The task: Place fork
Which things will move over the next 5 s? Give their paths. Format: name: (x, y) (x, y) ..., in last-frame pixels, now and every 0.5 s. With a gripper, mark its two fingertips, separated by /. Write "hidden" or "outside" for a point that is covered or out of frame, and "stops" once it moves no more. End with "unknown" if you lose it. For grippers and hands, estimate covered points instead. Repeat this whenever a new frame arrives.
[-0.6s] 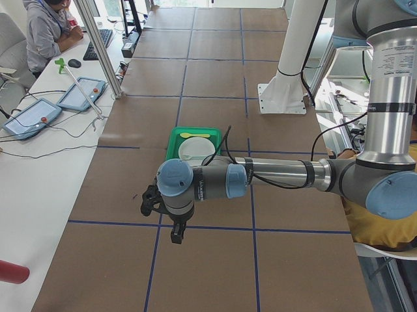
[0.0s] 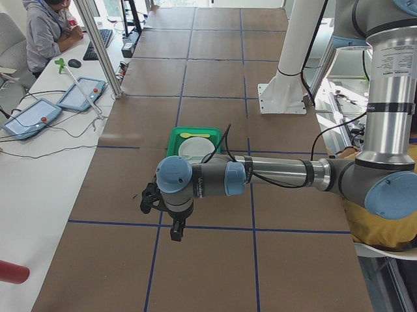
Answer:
pale plastic fork: (197, 157) (197, 157) (197, 157) (197, 157) (197, 157) (197, 157) (197, 157) (195, 159) (191, 162) (187, 165) (186, 168)
black robot gripper: (175, 241)/(177, 237) (179, 212)/(180, 208) (183, 183)/(184, 179) (186, 161)/(187, 158) (188, 161)/(189, 157) (190, 161)/(190, 157) (191, 160)/(192, 157) (191, 161)/(191, 158) (187, 164)/(187, 161) (183, 167)/(183, 165) (182, 170)/(182, 167)

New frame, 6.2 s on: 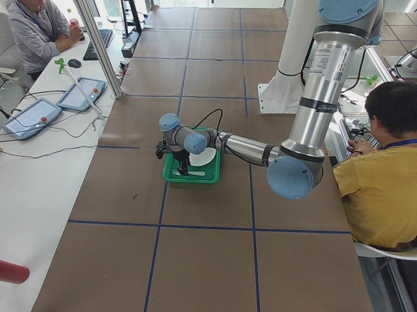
black robot gripper: (183, 175)/(184, 172) (167, 183)/(168, 179) (159, 196)/(160, 192) (165, 219)/(167, 214) (172, 242)/(174, 237) (172, 245)/(174, 241) (172, 246)/(174, 242) (171, 247)/(173, 242) (170, 246)/(172, 241) stops

